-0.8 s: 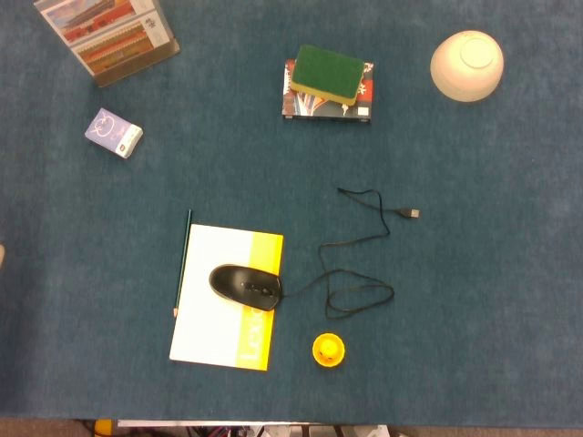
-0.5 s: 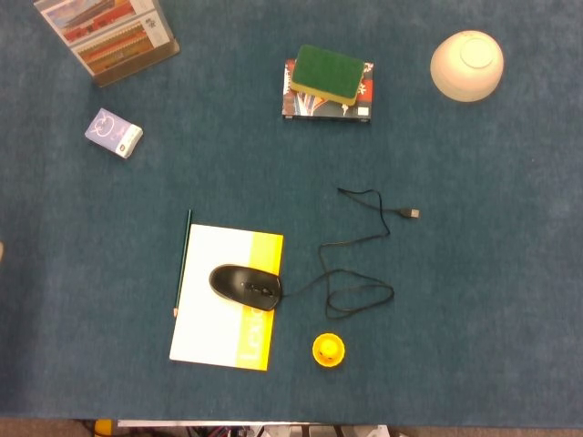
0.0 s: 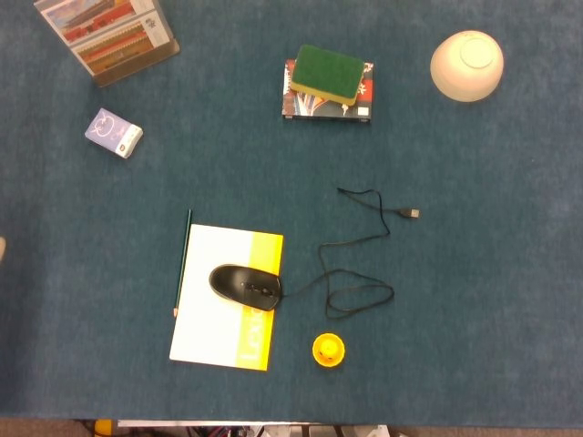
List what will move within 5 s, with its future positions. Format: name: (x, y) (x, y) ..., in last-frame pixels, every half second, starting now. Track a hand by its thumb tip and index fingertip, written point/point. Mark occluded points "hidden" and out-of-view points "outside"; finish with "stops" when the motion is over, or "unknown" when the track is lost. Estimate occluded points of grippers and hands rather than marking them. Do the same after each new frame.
right robot hand: outside (551, 196)/(552, 130) (505, 194)/(503, 134) (461, 196)/(457, 141) (431, 210)/(425, 163) (425, 220)/(420, 181) (418, 226)/(413, 194) (409, 225)/(405, 199) (405, 223)/(403, 201) (406, 221)/(404, 203) (406, 217)/(404, 203)

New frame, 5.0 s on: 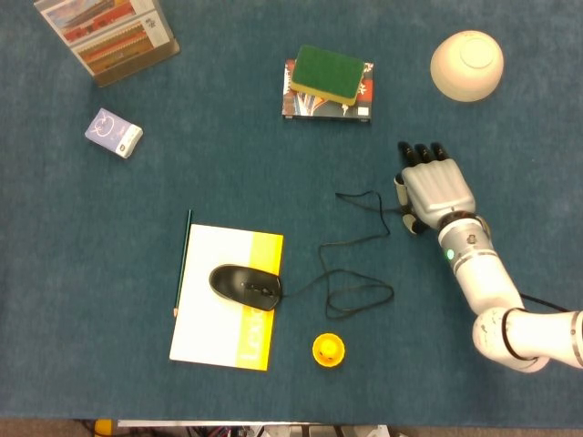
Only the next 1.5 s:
USB plug of black mouse cable: (407, 209) (405, 200) (394, 192) (381, 196)
right robot hand: (406, 217)/(404, 203) (404, 208)/(402, 194) (393, 200)/(391, 185) (379, 205)/(377, 189)
left robot hand: outside outside (9, 246)/(1, 211) (36, 235)/(32, 200)

